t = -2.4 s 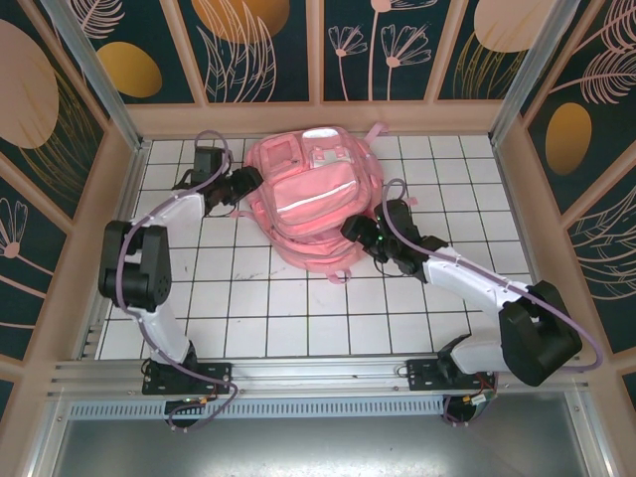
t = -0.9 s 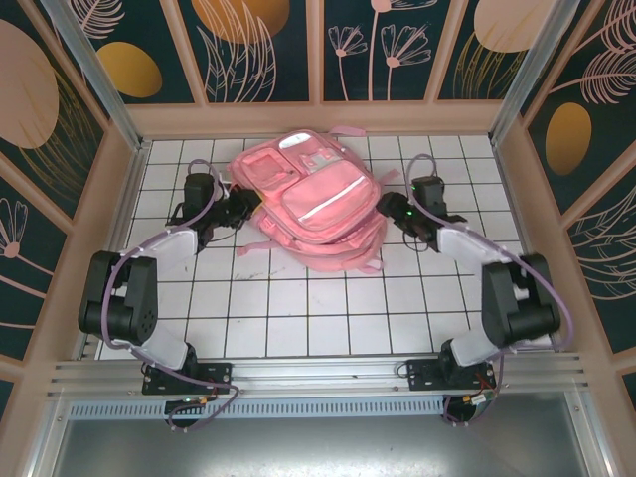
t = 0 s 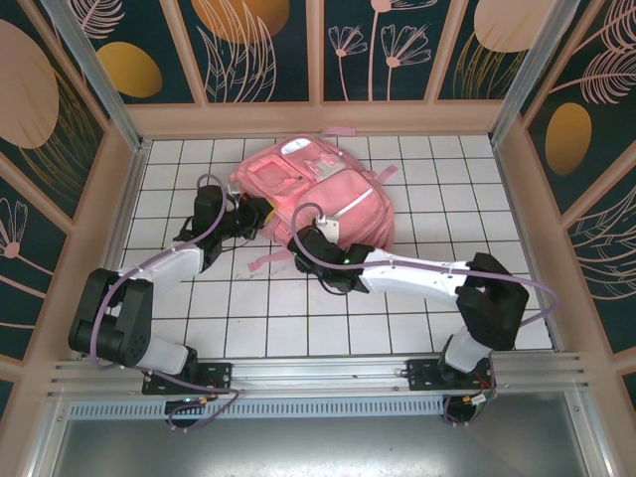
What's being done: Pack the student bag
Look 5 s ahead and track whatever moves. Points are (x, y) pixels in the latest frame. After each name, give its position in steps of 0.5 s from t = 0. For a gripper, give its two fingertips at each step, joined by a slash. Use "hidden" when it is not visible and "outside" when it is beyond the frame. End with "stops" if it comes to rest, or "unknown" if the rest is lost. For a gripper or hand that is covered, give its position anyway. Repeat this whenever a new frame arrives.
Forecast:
pink backpack: (314, 199) (313, 198) (313, 196) (316, 196) (316, 197) (316, 197) (316, 197) (316, 197) (306, 196) (292, 196) (285, 196)
robot's left gripper: (275, 207)/(275, 206) (276, 207)/(277, 207) (277, 208)/(278, 207) (282, 211)/(282, 211) (281, 210)/(281, 209) (281, 211)/(281, 210) (281, 210)/(281, 210) (281, 210)/(281, 210) (270, 207)/(270, 207) (244, 202)/(252, 190) (227, 235)/(235, 223)
robot's right gripper: (304, 251)/(315, 252) (313, 244)/(321, 245) (325, 234)/(327, 234) (359, 234)/(360, 235) (348, 232)/(361, 230) (352, 233)/(362, 232) (351, 243)/(364, 242) (352, 240)/(357, 239) (362, 225)/(362, 225) (338, 228)/(338, 228) (269, 240)/(270, 240)

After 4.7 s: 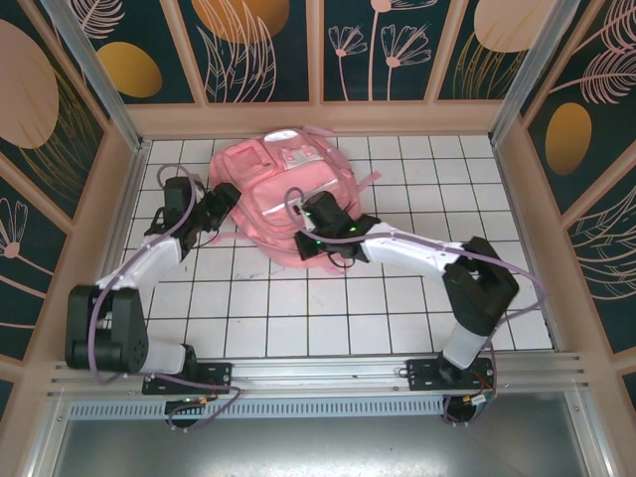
robot's left gripper: (226, 208)/(237, 193) (235, 240)/(239, 230) (245, 234)/(247, 227) (253, 230)/(253, 230) (254, 226)/(254, 226) (243, 226)/(250, 213) (255, 232)/(262, 217) (278, 242)/(285, 227) (279, 239)/(286, 224) (277, 237)/(281, 227) (278, 232)/(278, 231)
robot's right gripper: (301, 240)/(301, 240) (264, 239)/(264, 239) (263, 241)/(263, 241) (284, 242)/(284, 242) (334, 220)/(334, 220) (301, 248)/(301, 248) (311, 231)/(328, 227) (323, 236)/(333, 232) (325, 237)/(325, 237) (297, 244)/(297, 244) (322, 232)/(322, 232)

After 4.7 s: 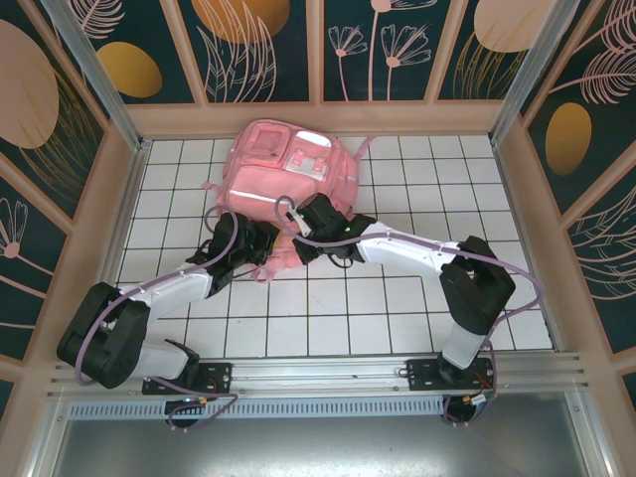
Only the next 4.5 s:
pink backpack: (288, 192) (288, 192) (292, 191) (300, 191) (307, 192) stops
robot's left gripper: (278, 234)/(279, 231) (279, 233)/(279, 232) (288, 229)/(289, 228) (293, 227)/(294, 225) (284, 227)/(298, 215) (199, 205)/(225, 183) (150, 219)/(182, 197) (155, 226)/(190, 213) (169, 221)/(204, 215) (168, 218)/(204, 212)
robot's right gripper: (300, 243)/(300, 243) (333, 221)/(334, 221) (348, 200)/(348, 200) (356, 190)/(356, 190) (367, 183)/(369, 183) (406, 149)/(443, 156) (446, 201)/(480, 214) (436, 212)/(470, 221) (428, 215)/(462, 220) (432, 212)/(465, 218)

